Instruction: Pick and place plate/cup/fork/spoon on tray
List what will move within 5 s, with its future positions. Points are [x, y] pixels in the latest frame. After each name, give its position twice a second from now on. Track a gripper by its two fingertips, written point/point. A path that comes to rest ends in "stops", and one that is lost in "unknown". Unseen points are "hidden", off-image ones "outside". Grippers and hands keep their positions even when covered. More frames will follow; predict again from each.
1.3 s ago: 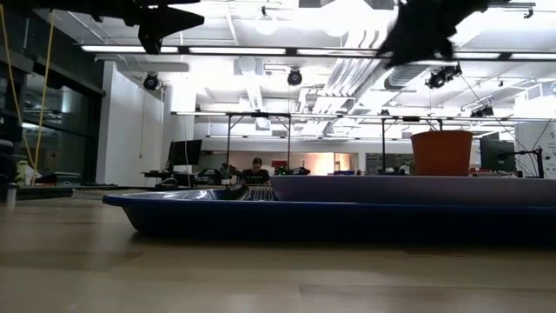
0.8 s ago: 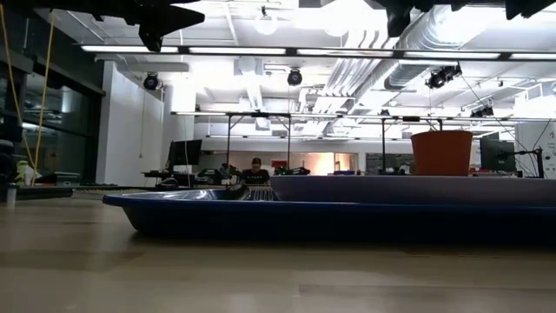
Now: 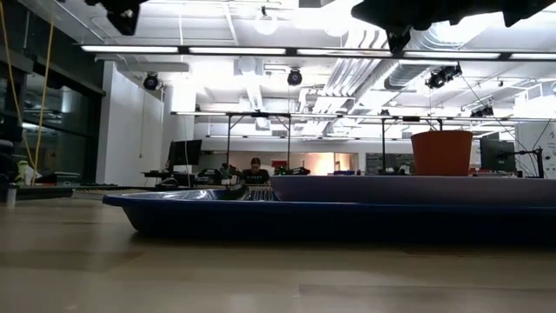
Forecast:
robot's left gripper: outside [149, 29]/[149, 29] [150, 65]/[150, 65] [140, 67]/[140, 67] [142, 71]/[142, 71] stops
robot's right gripper: [351, 12]/[351, 12] [352, 16]/[351, 16] [355, 30]/[355, 30] [356, 34]/[356, 34] [392, 37]/[392, 37] [425, 43]/[425, 43] [428, 80]/[428, 80] [433, 104]/[433, 104] stops

